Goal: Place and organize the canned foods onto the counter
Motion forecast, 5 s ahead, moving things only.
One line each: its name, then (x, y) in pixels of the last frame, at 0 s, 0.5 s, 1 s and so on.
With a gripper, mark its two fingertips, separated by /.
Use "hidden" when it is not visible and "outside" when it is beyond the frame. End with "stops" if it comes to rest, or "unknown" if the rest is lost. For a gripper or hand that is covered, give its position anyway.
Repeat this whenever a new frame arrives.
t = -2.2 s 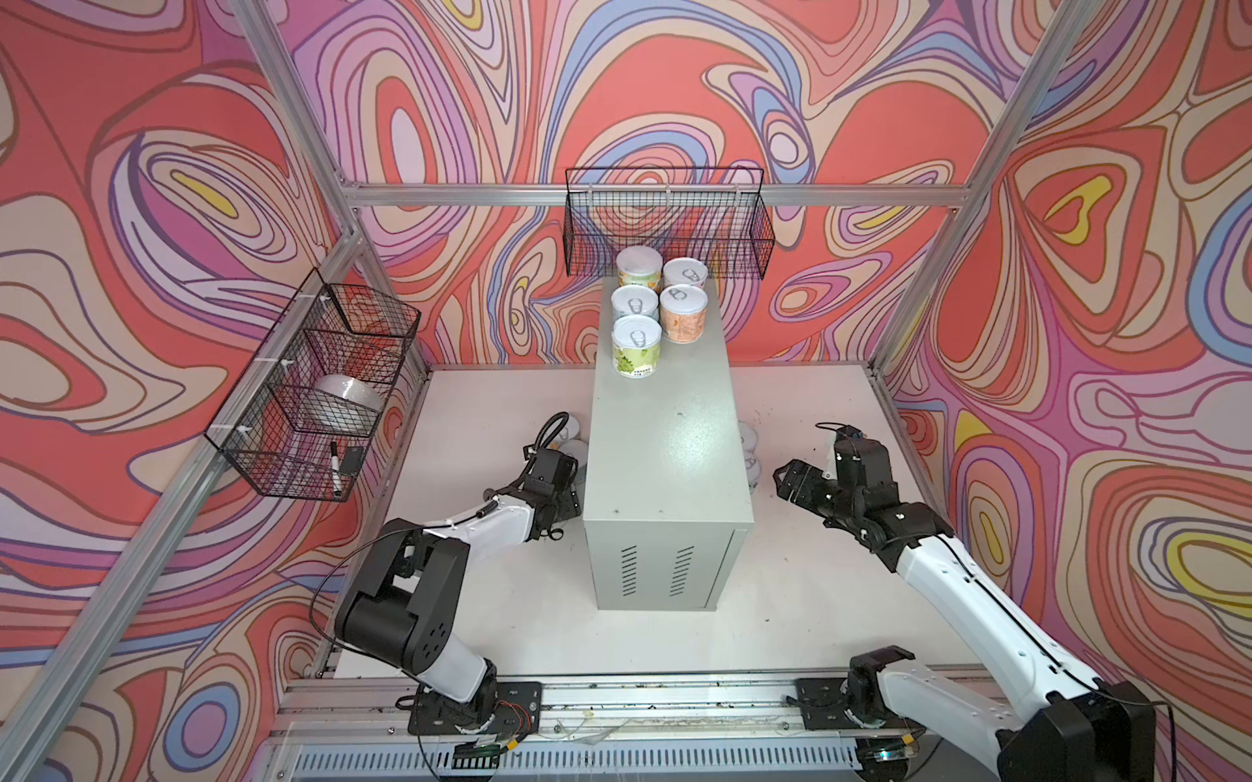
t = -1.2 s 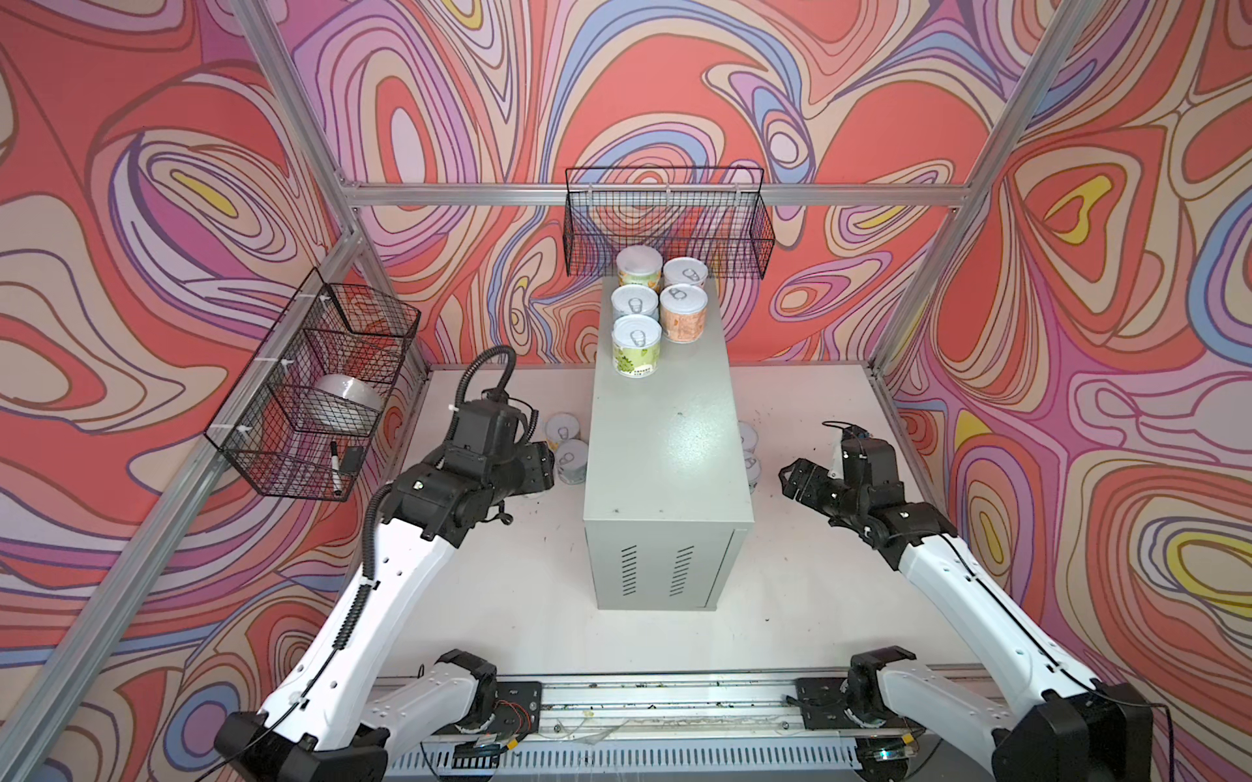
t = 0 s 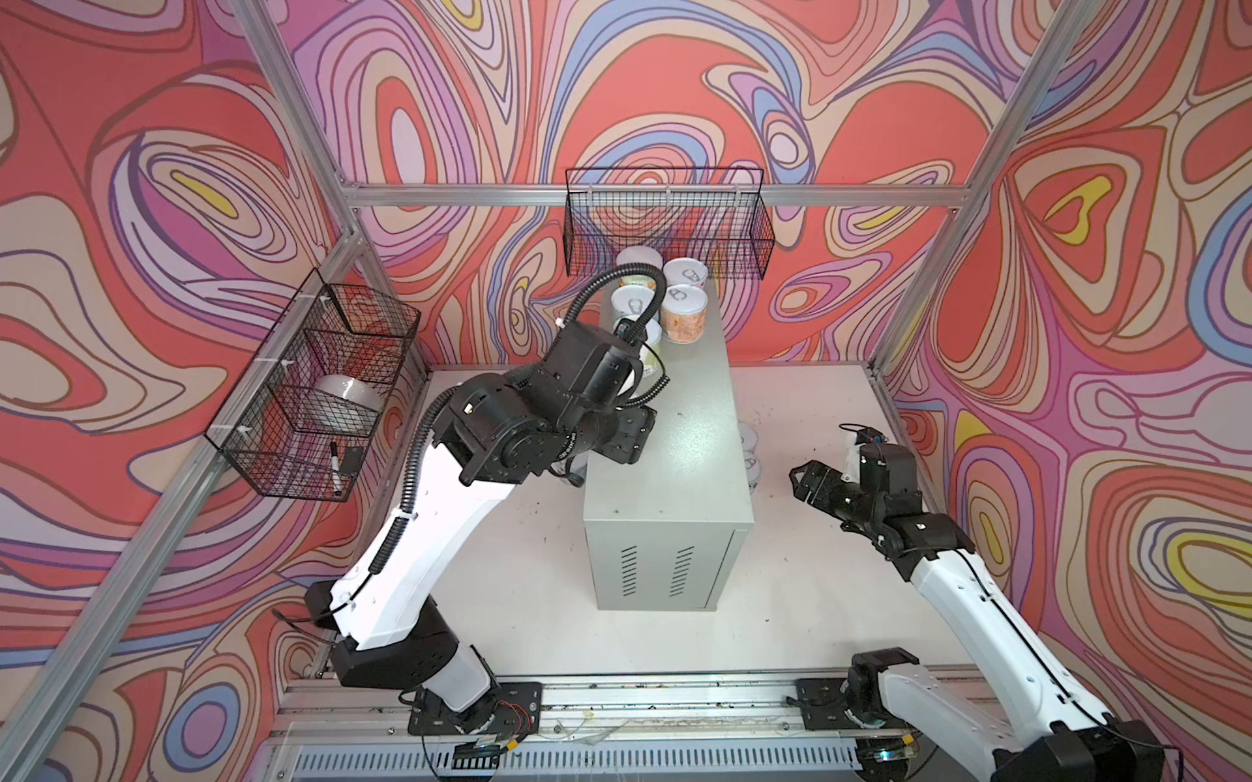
yellow and orange labelled can: hidden hidden hidden (663, 407) (663, 407) (668, 404) (673, 392) (677, 375) stops
robot's left gripper: (607, 404)/(650, 424) (635, 390)/(676, 411) (654, 383)/(695, 404) (649, 361)/(707, 390) (596, 335)/(660, 360) (604, 402)/(638, 415) (636, 408)/(667, 419) (649, 394)/(678, 402) (652, 386)/(691, 397) (556, 393)/(605, 403) (546, 412)/(590, 417)
robot's right gripper: (792, 473)/(828, 490) (795, 470)/(831, 487) (793, 470)/(829, 486) (794, 453)/(830, 469) (804, 405)/(838, 415) (805, 404)/(837, 414) (800, 406)/(829, 416) (791, 392)/(815, 401) (736, 390)/(762, 389) (681, 405)/(714, 396) (667, 396)/(707, 387)

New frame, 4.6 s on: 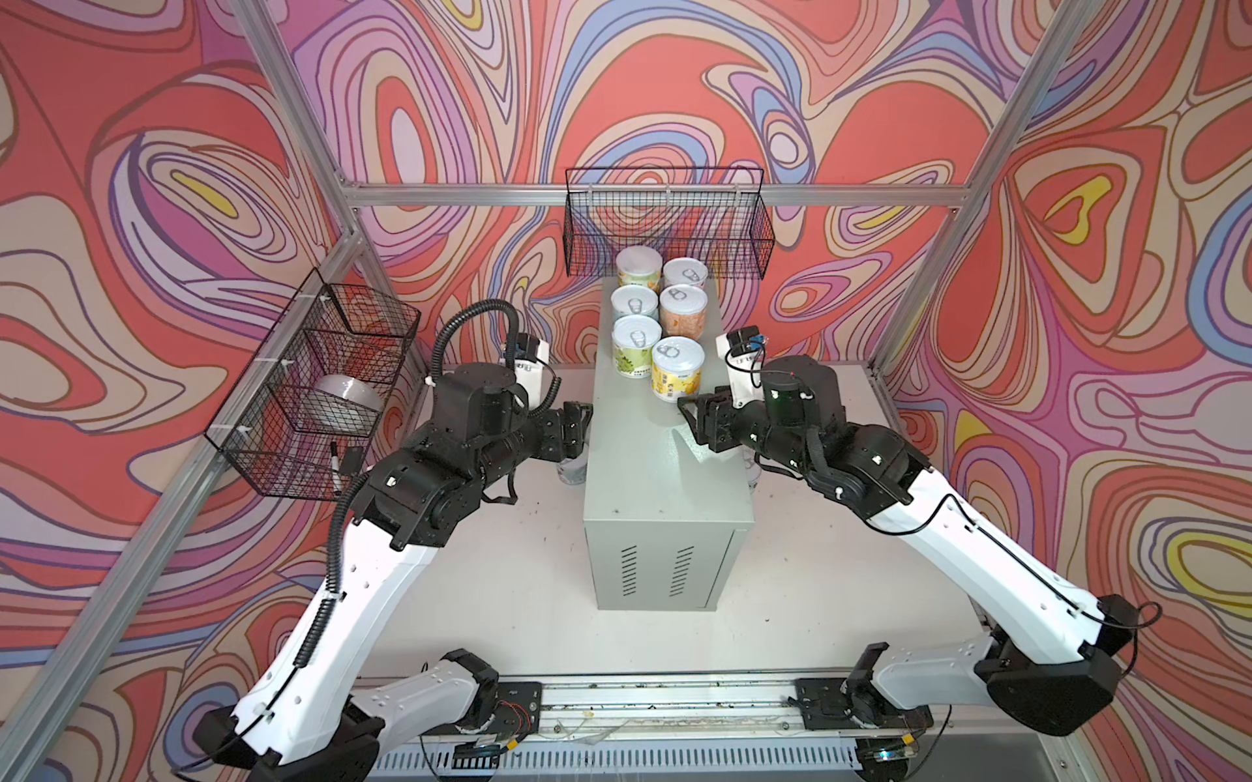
yellow and orange labelled can: (677, 368) (677, 368) (683, 356) (687, 347) stops
robot's left gripper: (544, 403)/(592, 410) (546, 413)/(590, 418) (546, 414)/(588, 418) (542, 415)/(585, 418) (536, 422)/(580, 423) (494, 442)/(540, 431) (490, 468)/(534, 447) (497, 488)/(539, 465) (511, 499)/(555, 480) (516, 492)/(558, 474) (516, 489)/(559, 471)
robot's right gripper: (679, 402)/(713, 393) (667, 394)/(708, 386) (674, 379)/(717, 373) (675, 368)/(718, 364) (679, 373)/(720, 368) (784, 375)/(827, 383) (776, 424)/(819, 438) (769, 445)/(812, 459) (760, 450)/(802, 465) (741, 458)/(783, 470) (731, 463)/(772, 473)

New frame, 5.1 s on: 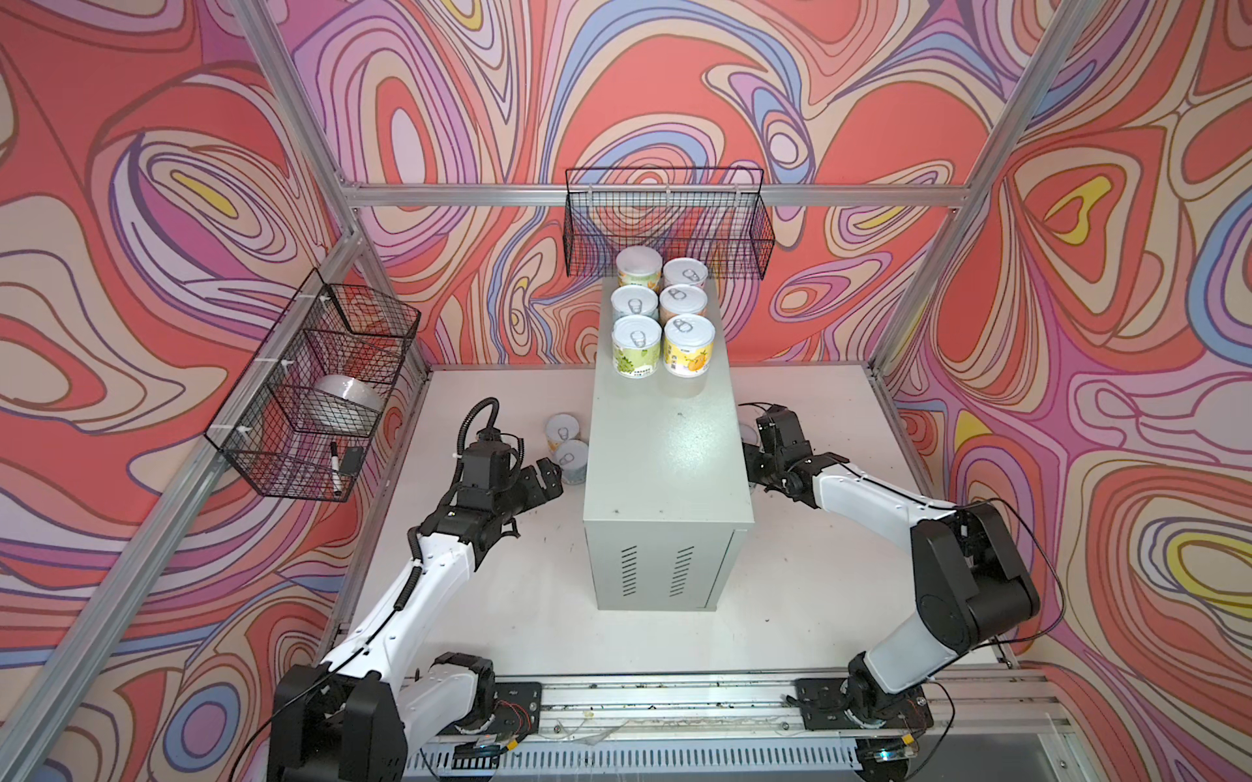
light blue labelled can: hidden hidden hidden hidden hidden (814, 375) (734, 379) (667, 397) (634, 405) stops
robot's right gripper: (726, 458)/(767, 468) (715, 469)/(756, 474) (721, 471)/(752, 475) (734, 473)/(768, 478) (773, 423)/(814, 426) (777, 380)/(822, 379) (701, 383)/(747, 369) (640, 405)/(684, 384) (610, 412)/(651, 391) (602, 402)/(655, 379) (613, 375)/(667, 355)

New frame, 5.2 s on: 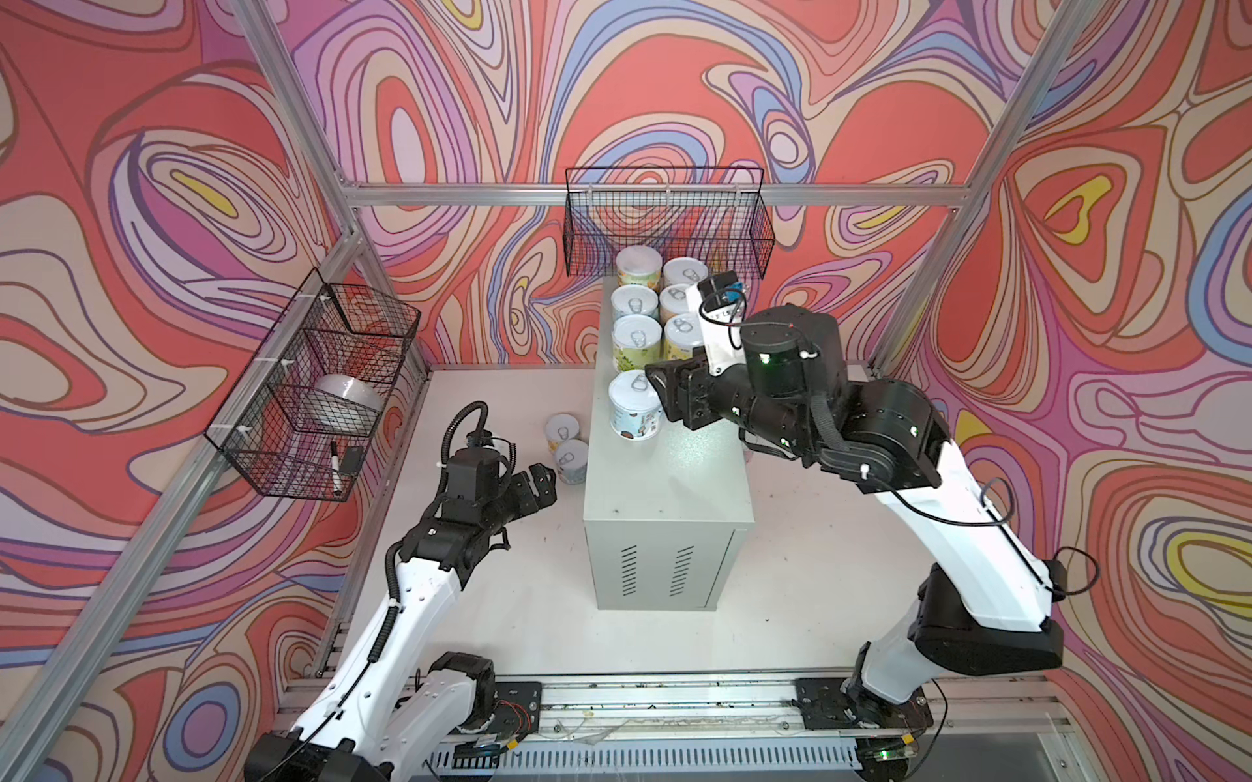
robot's left gripper: (509, 491)/(552, 475) (509, 483)/(553, 466) (511, 484)/(554, 467) (511, 484)/(554, 468) (511, 484)/(554, 468) (511, 484)/(554, 467) (509, 485)/(553, 468) (510, 491)/(555, 473) (518, 496)/(562, 479) (533, 478)/(575, 463) (551, 461)/(591, 448)
robot's right gripper: (647, 371)/(691, 356) (635, 418)/(665, 406) (619, 447)/(646, 434) (611, 442)/(640, 428) (623, 423)/(652, 412) (634, 409)/(665, 400) (741, 374)/(778, 376) (791, 407)/(828, 426) (778, 432)/(815, 453) stops

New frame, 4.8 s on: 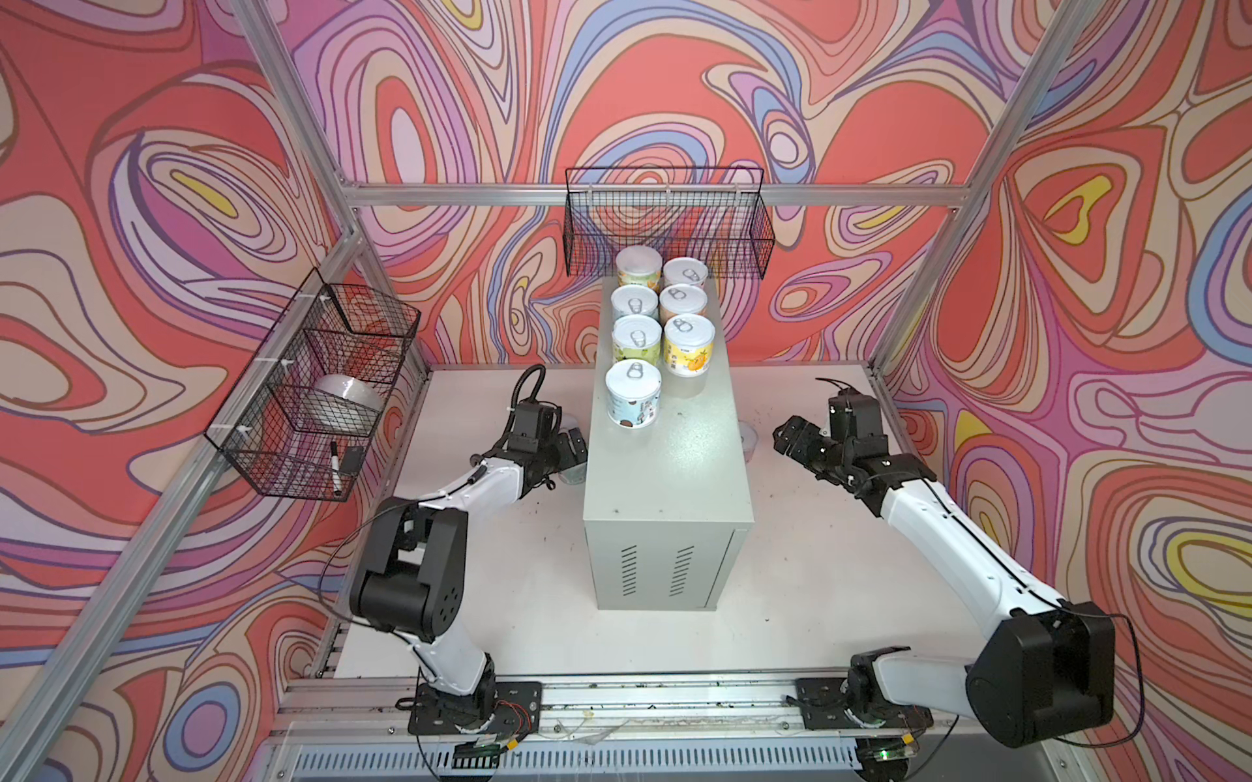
light blue labelled can: (571, 461) hidden hidden hidden hidden (505, 440) (552, 422) hidden hidden hidden hidden
robot's left gripper: (544, 459)/(584, 444) (553, 465)/(591, 453) (549, 466)/(578, 459) (538, 485)/(569, 477) (518, 481)/(554, 472) (483, 437)/(528, 431) (530, 406)/(579, 420) (662, 409)/(706, 437) (680, 406)/(722, 435) (670, 402)/(711, 428) (673, 399)/(716, 426)

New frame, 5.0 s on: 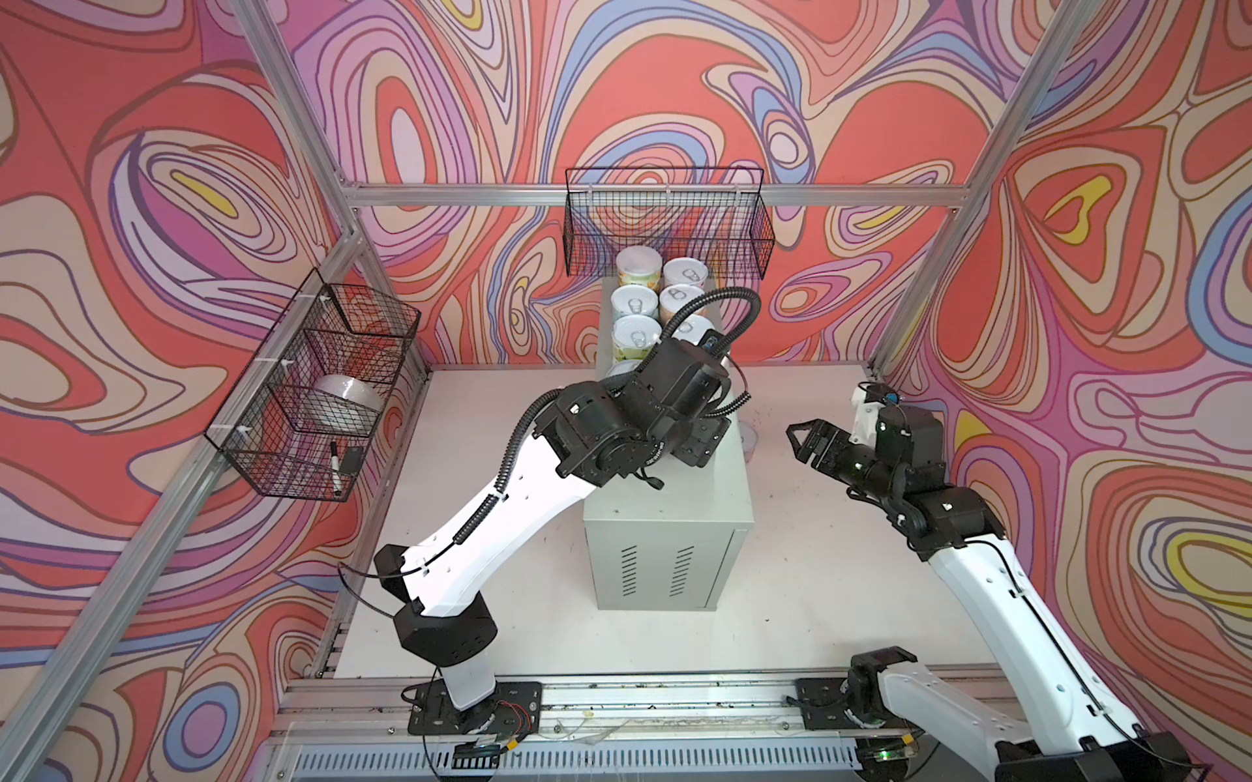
light blue labelled can: hidden (689, 418) (689, 418) (688, 418) (687, 417) (687, 414) (691, 403) (692, 385) stops
robot's left gripper: (673, 399)/(716, 426) (676, 363)/(737, 399) (620, 376)/(682, 408) (519, 407)/(583, 418) (548, 402)/(605, 407) (547, 399)/(603, 403) (556, 401)/(609, 404) (561, 403)/(613, 406) (562, 404)/(614, 407) (553, 402)/(608, 404) (484, 424)/(546, 419)
robot's right gripper: (789, 429)/(824, 445) (787, 411)/(821, 426) (788, 386)/(822, 388) (709, 423)/(757, 407) (700, 431)/(744, 410) (674, 438)/(718, 416) (679, 420)/(720, 404) (686, 401)/(720, 391) (682, 399)/(714, 389) (706, 394)/(747, 383) (799, 355)/(845, 364)

